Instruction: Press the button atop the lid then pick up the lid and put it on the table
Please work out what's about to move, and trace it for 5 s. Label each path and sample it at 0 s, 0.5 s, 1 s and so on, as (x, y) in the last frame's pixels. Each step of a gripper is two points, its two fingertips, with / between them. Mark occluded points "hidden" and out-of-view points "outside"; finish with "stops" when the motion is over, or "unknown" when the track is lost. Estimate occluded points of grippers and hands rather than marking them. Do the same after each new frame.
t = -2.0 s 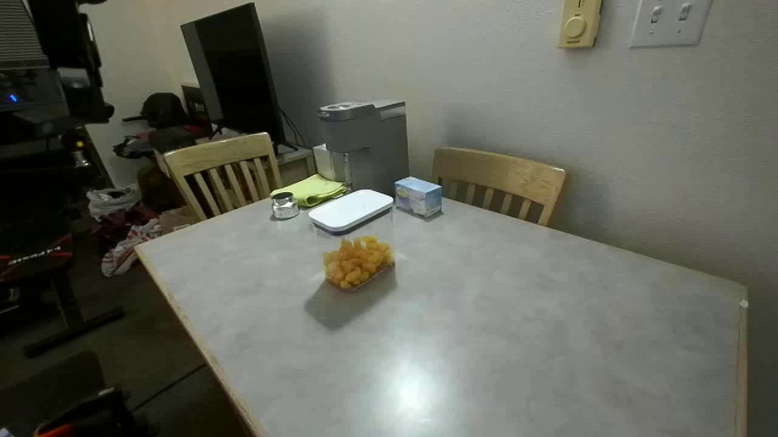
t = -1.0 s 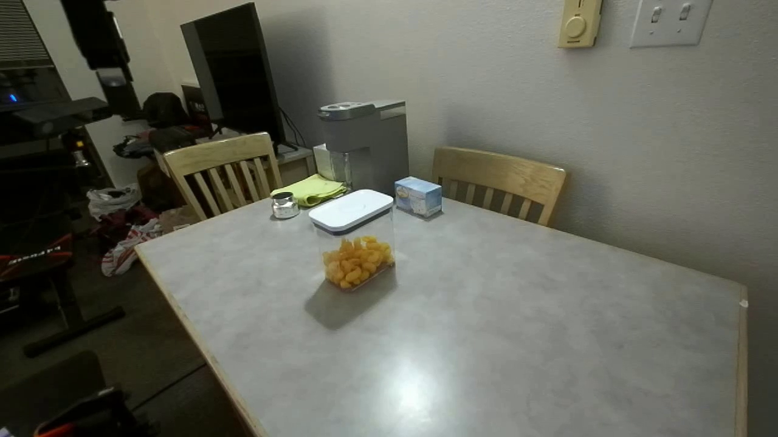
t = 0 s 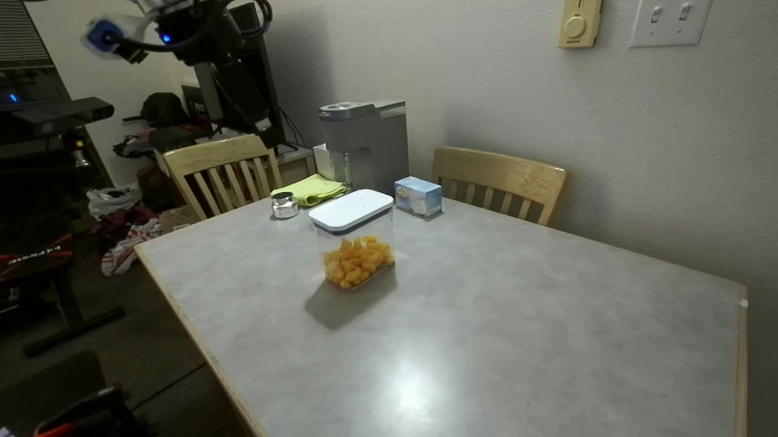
gripper: (274, 143)/(262, 132) (323, 147)/(307, 135) (358, 142)/(338, 131) (358, 143)/(339, 132) (375, 143)/(351, 133) (387, 144)/(364, 136) (380, 147)/(371, 144) (364, 151)/(363, 150) (358, 161)/(357, 161) (360, 181)/(360, 181) (357, 193)/(357, 193)

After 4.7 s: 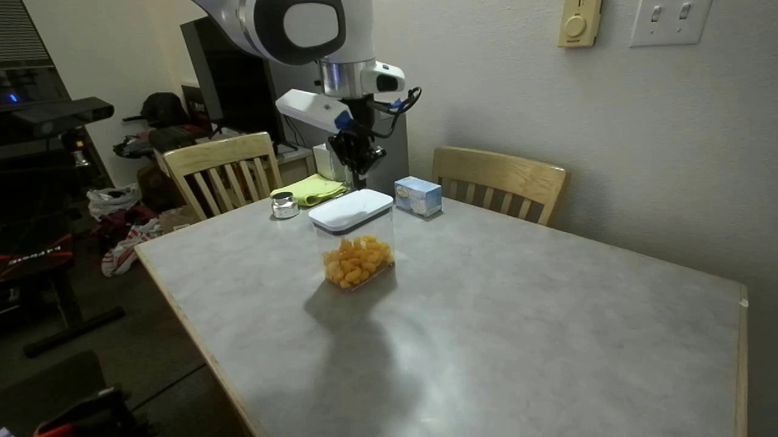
gripper: (360, 188)/(360, 188) (355, 194)/(354, 194) (352, 201)/(352, 201) (350, 206)/(350, 206) (350, 208)/(350, 208) (354, 213)/(354, 213) (360, 211)/(359, 210) (366, 176)/(365, 176) (374, 163)/(356, 159) (375, 187)/(343, 176) (372, 207)/(341, 194)

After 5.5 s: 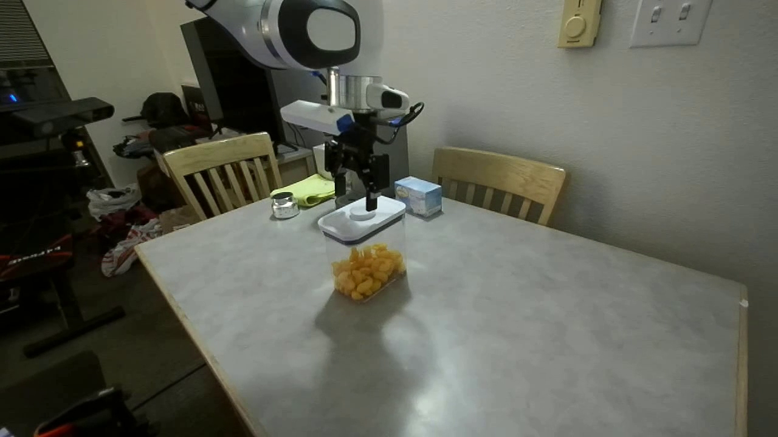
white lid with button: (362, 218) (362, 218) (362, 218) (362, 218) (362, 218) (362, 218) (362, 218) (362, 218) (367, 221) (369, 210) (375, 197)
gripper: (370, 209)/(341, 196) (369, 210)/(340, 197) (369, 212)/(343, 200) (375, 209)/(351, 198) (376, 207)/(353, 197) (376, 212)/(354, 202) (374, 216)/(356, 208) (373, 216)/(356, 208) (377, 216)/(359, 209) (380, 206)/(363, 199) (385, 192)/(367, 186)

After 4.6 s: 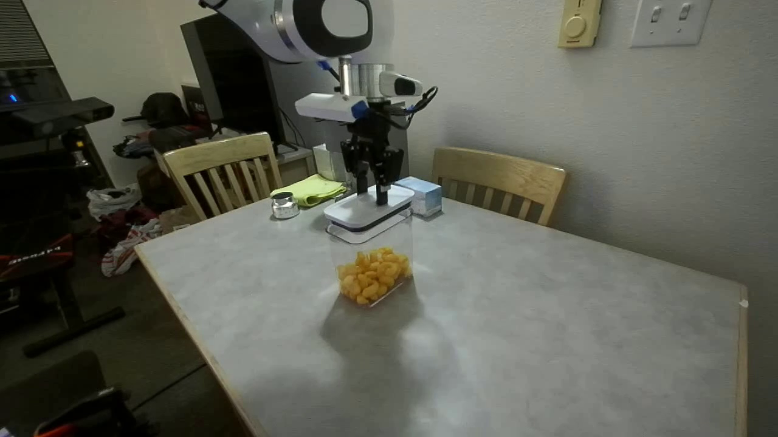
white lid with button: (370, 208) (376, 195) (381, 186) (387, 181) (416, 170) (458, 170) (486, 190) (485, 222) (471, 259) (458, 296) (452, 316)
gripper: (380, 203)/(363, 196) (387, 189)/(369, 183) (391, 180)/(373, 175) (397, 175)/(378, 170) (424, 159)/(402, 157) (474, 156)/(446, 155) (508, 178)/(475, 173) (509, 213)/(476, 205) (486, 256)/(456, 246) (474, 293)/(446, 280) (465, 318)/(438, 305)

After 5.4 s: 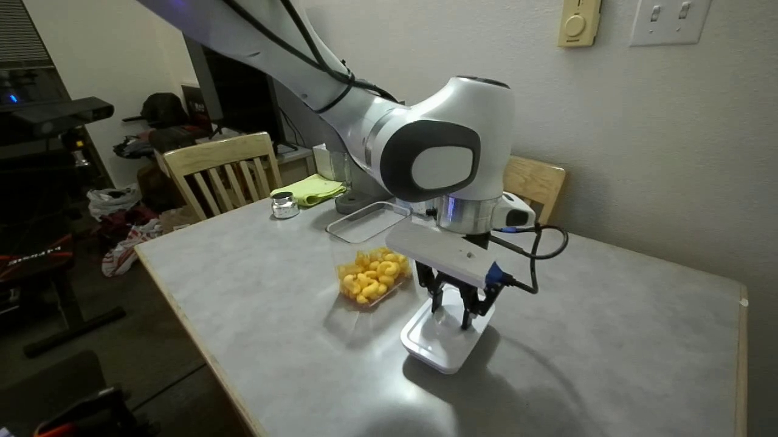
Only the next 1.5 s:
gripper: (464, 326)/(437, 312) (467, 326)/(436, 310) (483, 307)/(435, 285) (496, 265)/(444, 248)

